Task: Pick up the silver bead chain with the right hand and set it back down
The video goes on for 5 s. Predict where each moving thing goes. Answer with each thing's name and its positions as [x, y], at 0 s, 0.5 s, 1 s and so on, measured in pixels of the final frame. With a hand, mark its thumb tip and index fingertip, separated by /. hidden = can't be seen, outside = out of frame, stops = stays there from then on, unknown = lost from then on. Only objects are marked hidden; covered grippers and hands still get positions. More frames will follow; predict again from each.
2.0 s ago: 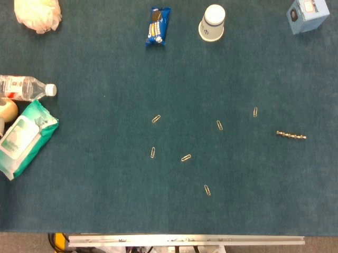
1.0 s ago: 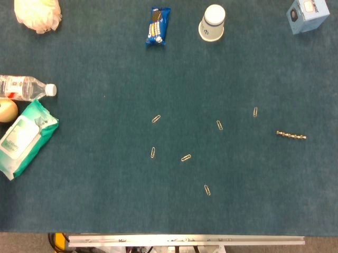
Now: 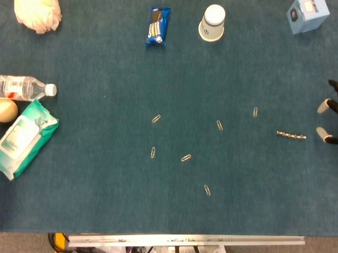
right robot hand: [318, 129]/[319, 111] [316, 138]/[316, 121] [312, 140]/[310, 125] [306, 143]/[304, 129] [303, 143]/[300, 131] [301, 142]/[298, 131] [300, 141]/[298, 132] [300, 141]/[298, 133] [299, 140]/[298, 134] [301, 139]/[300, 133] [301, 135]/[300, 129]

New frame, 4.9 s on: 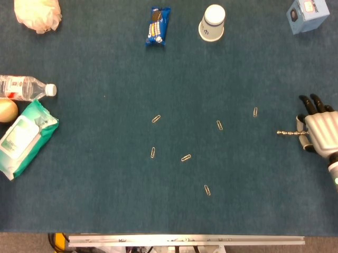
silver bead chain: [293, 133] [291, 123] [287, 115] [278, 109] [268, 109] [258, 111] [247, 115] [237, 118] [231, 121] [239, 118] [264, 112]
metal paper clip: [255, 112] [255, 112] [255, 112] [255, 112] [253, 113] [244, 115] [233, 119] [224, 123] [218, 126] [225, 122] [249, 115]
metal paper clip: [220, 125] [220, 125] [220, 125] [220, 125] [220, 125] [220, 125] [220, 125] [220, 125] [220, 125] [227, 121] [251, 115]
right robot hand: [302, 137]/[300, 131] [299, 127]/[298, 121] [294, 118]/[293, 112] [285, 112]/[283, 106] [273, 112]/[270, 106] [262, 114]/[259, 108] [250, 118]/[246, 112] [239, 121]/[235, 115] [234, 123]/[229, 118] [243, 120]/[238, 114] [269, 115]/[267, 109]

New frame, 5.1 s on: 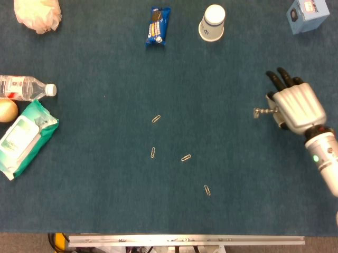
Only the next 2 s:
silver bead chain: [270, 111] [282, 115] [288, 120] [293, 125] [294, 125]
metal paper clip: [255, 113] [267, 118] [273, 120] [278, 122] [278, 122]
metal paper clip: [257, 113] [269, 118] [274, 120] [278, 122] [278, 122]
right robot hand: [276, 114]/[274, 108] [288, 119]/[286, 113] [294, 123]/[289, 108] [299, 126]/[290, 100] outside

